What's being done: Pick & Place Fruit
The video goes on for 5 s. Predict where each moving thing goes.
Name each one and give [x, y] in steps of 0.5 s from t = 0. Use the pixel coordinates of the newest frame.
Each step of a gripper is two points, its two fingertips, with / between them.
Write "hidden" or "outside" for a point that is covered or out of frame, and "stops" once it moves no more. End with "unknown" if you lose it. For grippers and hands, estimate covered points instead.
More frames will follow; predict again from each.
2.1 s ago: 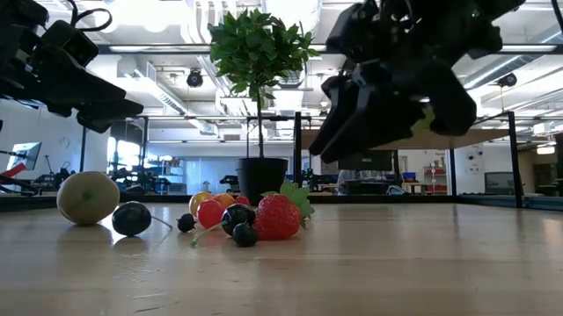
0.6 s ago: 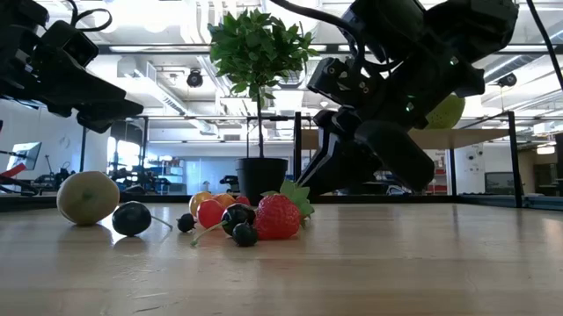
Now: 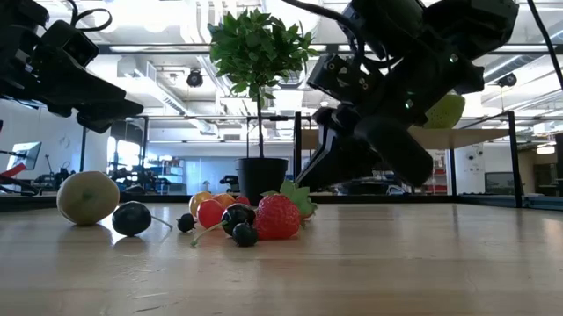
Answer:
red cherry with stem: [304, 212] [331, 117] [384, 79] [405, 90] [421, 98] hidden hidden hidden hidden hidden hidden
robot's right gripper: [295, 190]/[295, 190] [328, 92]/[328, 92] [382, 60]/[382, 60] [408, 73]/[408, 73] [416, 86]/[416, 86] [411, 85]/[417, 81] [379, 47]/[380, 47] [378, 60]/[378, 60] [401, 107]/[401, 107] [425, 104]/[425, 104] [445, 99]/[444, 99]

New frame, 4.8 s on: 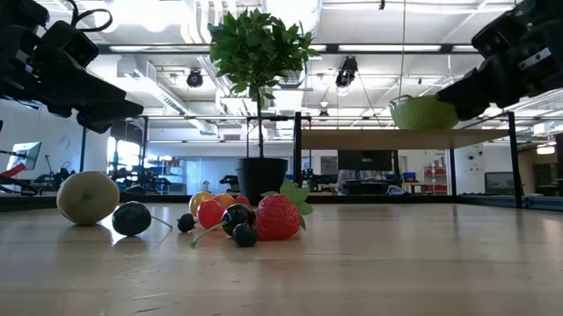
robot's left gripper: [138, 117]/[122, 106] [138, 117]/[122, 106] [139, 114]/[123, 102] [149, 57]/[134, 36] [168, 13]/outside [203, 56]/[181, 37] [219, 109]/[204, 103] [215, 149]/[203, 152] [213, 176]/[203, 183] [212, 189]/[201, 196] [217, 204]/[207, 212]
robot's right gripper: [437, 98]/[437, 98] [450, 88]/[450, 88] [450, 89]/[450, 89] [450, 89]/[450, 89] [450, 89]/[450, 89] [450, 89]/[450, 89] [450, 89]/[450, 89] [450, 88]/[450, 88] [450, 88]/[450, 88] [448, 83]/[448, 83] [441, 60]/[441, 60]

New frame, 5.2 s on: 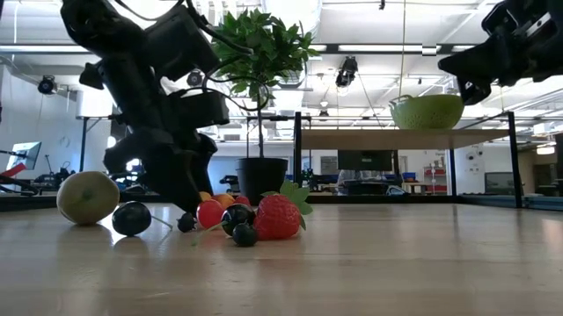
yellow-orange cherry with stem: [202, 205] [213, 169] [235, 126] [302, 50] [317, 41] [321, 36] [321, 37] [320, 37] [324, 28] [351, 21] [385, 60]
robot's left gripper: [215, 204]/[206, 211] [196, 199]/[188, 204] [247, 127]/[246, 125] [308, 51]/[308, 45] [324, 40]/[322, 35] [328, 33]/[327, 28] [328, 32]/[327, 28] [328, 34]/[327, 30] [328, 37]/[327, 30] [325, 48]/[326, 40] [325, 49]/[326, 41]
robot's right gripper: [439, 67]/[438, 67] [434, 83]/[434, 83] [424, 50]/[424, 50] [392, 47]/[391, 48] [367, 40]/[359, 49] [347, 27]/[335, 44] [336, 31]/[331, 40] [335, 31]/[335, 32] [336, 32]/[336, 32] [357, 7]/[357, 8] [394, 48]/[394, 48]

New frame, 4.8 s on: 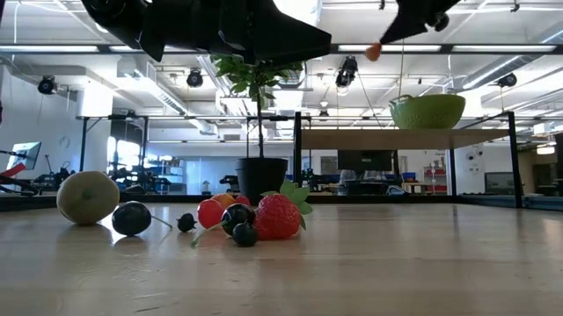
yellow-orange cherry with stem: [373, 53] [404, 72] hidden hidden hidden hidden hidden hidden hidden hidden hidden
small red berry: [241, 205] [241, 205] [241, 205] [241, 205] [241, 205] [241, 205] [241, 205] [241, 205] [241, 205] [241, 205] [255, 188]
robot's left gripper: [326, 47]/[327, 39] [325, 49]/[326, 41] [324, 52]/[325, 45] [324, 52]/[325, 45] [324, 52]/[325, 45] [324, 52]/[325, 45] [315, 66]/[306, 62] [260, 145]/[246, 150] [252, 169]/[240, 177] [252, 195]/[240, 207] [251, 205]/[245, 212]
robot's right gripper: [380, 43]/[380, 43] [407, 63]/[407, 63] [426, 93]/[426, 93] [429, 100]/[429, 100] [429, 102]/[432, 100] [409, 79]/[415, 80] [388, 50]/[388, 51] [385, 37]/[385, 37] [384, 38]/[384, 38] [384, 38]/[384, 38] [385, 42]/[385, 43]

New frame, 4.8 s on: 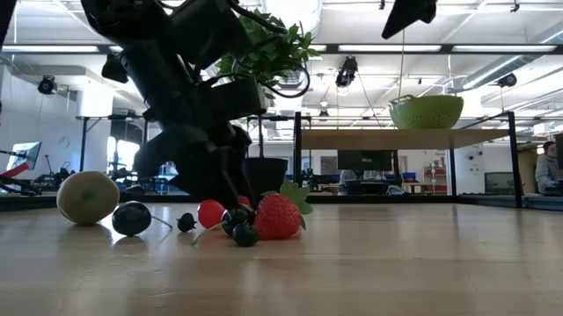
small red berry: [241, 205] [275, 163] [309, 121] [344, 46] [358, 2] hidden hidden hidden hidden hidden hidden
robot's left gripper: [253, 204]/[244, 215] [251, 205]/[248, 209] [297, 141]/[296, 141] [357, 30]/[358, 21] [361, 4]/outside outside outside outside outside outside outside
robot's right gripper: [384, 39]/[384, 39] [388, 53]/[388, 53] [380, 34]/[380, 34] [404, 13]/[404, 13] outside outside outside outside outside outside outside

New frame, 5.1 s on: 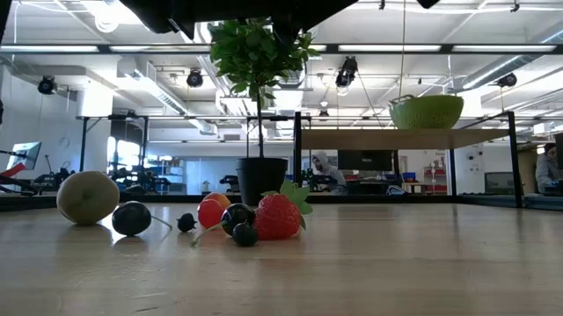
robot's left gripper: outside outside [351, 4]/outside [351, 3]/outside [351, 3]/outside [351, 4]/outside [352, 2]/outside [315, 49]/[317, 29] [246, 118]/[252, 116] [245, 166]/[251, 173] [250, 195]/[258, 204]
robot's right gripper: outside [394, 10]/[398, 5] [414, 69]/[418, 65] [422, 83]/[426, 80] [422, 86]/[430, 83] [412, 76]/[422, 74] [391, 26]/[393, 30] [404, 19]/[402, 21] [416, 62]/[415, 62] stops

